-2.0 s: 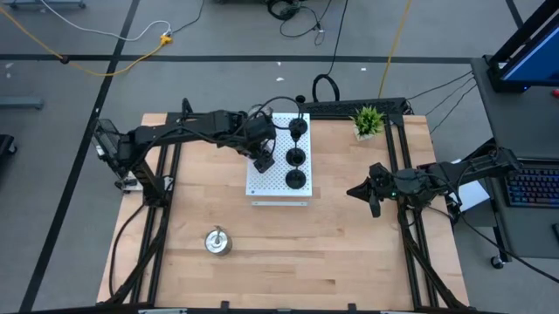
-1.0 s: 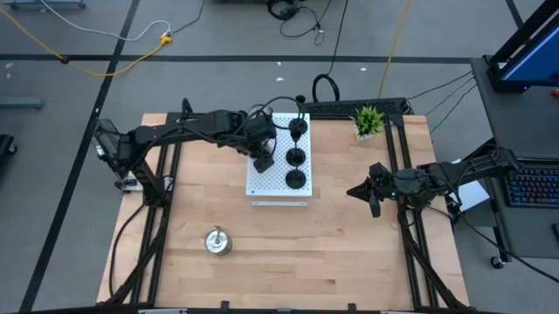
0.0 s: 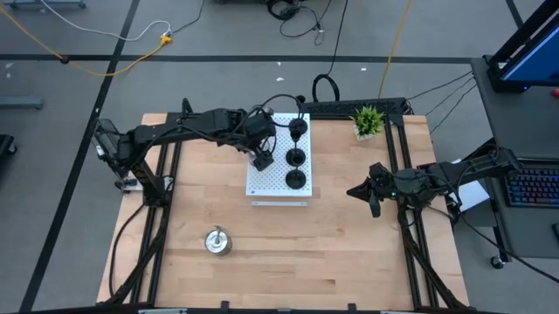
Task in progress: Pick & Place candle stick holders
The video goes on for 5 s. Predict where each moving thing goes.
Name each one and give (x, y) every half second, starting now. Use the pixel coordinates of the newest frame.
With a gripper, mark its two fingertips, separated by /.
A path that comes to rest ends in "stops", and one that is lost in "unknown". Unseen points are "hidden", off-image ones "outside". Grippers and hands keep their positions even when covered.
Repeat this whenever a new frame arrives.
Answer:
robot's left gripper: (255, 136)/(268, 154) (259, 125)/(272, 145) (238, 125)/(251, 145) (233, 149)/(245, 169) (228, 181)/(242, 202) (223, 211)/(238, 233) (204, 230)/(220, 251) (201, 231)/(215, 254) (197, 228)/(217, 246) (202, 228)/(221, 245) (203, 230)/(221, 246)

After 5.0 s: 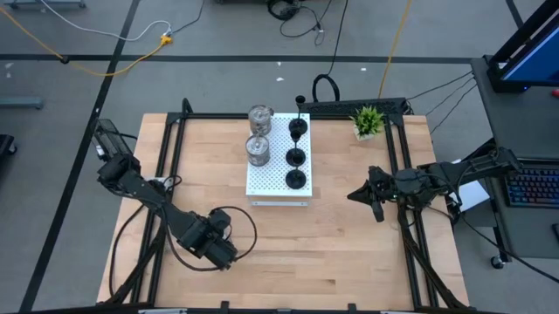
robot's left gripper: (203, 230)/(221, 246) (202, 233)/(220, 251) (208, 235)/(224, 253) (207, 235)/(222, 254) (208, 233)/(223, 252) (206, 230)/(222, 247) (210, 233)/(226, 250) (212, 236)/(228, 254) (213, 236)/(229, 253) (214, 240)/(230, 257) (216, 244)/(231, 262)

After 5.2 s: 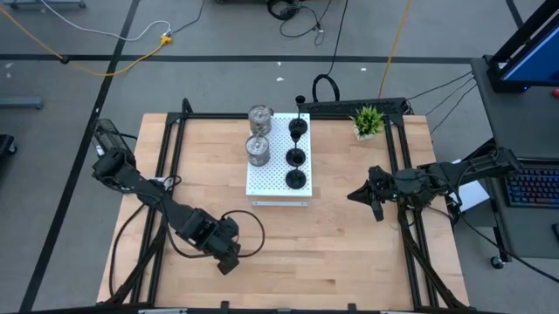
robot's left gripper: (216, 244)/(229, 263) (220, 251)/(232, 271) (216, 238)/(231, 257) (214, 236)/(229, 255) stops

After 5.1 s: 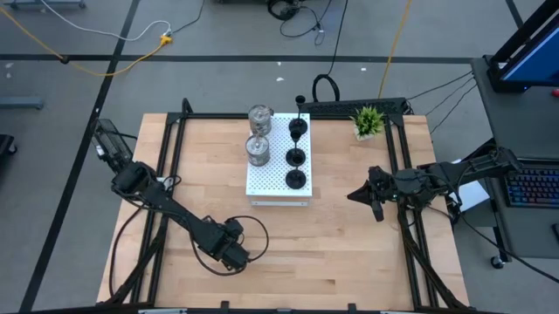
silver cylindrical candle holder: hidden hidden hidden hidden hidden (247, 178) (254, 177) (257, 178) stops
robot's left gripper: (212, 234)/(227, 252) (211, 236)/(224, 255) (213, 237)/(225, 254) (217, 237)/(229, 255) (237, 206)/(251, 224) (244, 173)/(260, 188) (247, 173)/(262, 188) (249, 172)/(264, 187) stops

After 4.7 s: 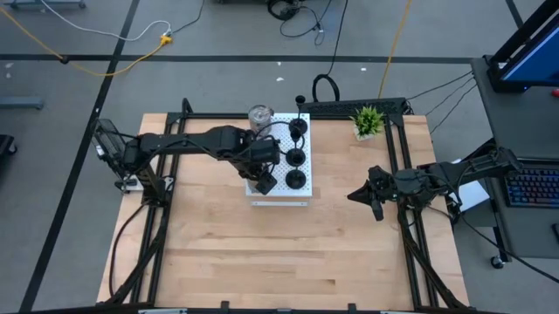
robot's left gripper: (250, 169)/(265, 184) (251, 168)/(267, 184) (251, 167)/(266, 183) (249, 166)/(264, 182) (228, 157)/(240, 174) (219, 169)/(226, 190) (231, 192)/(228, 212) (223, 187)/(217, 207) (224, 178)/(220, 197) (220, 176)/(219, 194) (222, 174)/(222, 192)
robot's right gripper: (347, 197)/(347, 197) (347, 197)/(347, 197) (347, 197)/(347, 197) (348, 199)/(348, 199) (348, 199)/(348, 199) (348, 199)/(348, 199) (350, 197)/(350, 197) (358, 188)/(358, 188) (358, 190)/(358, 190) (357, 192)/(357, 192) (352, 193)/(352, 193)

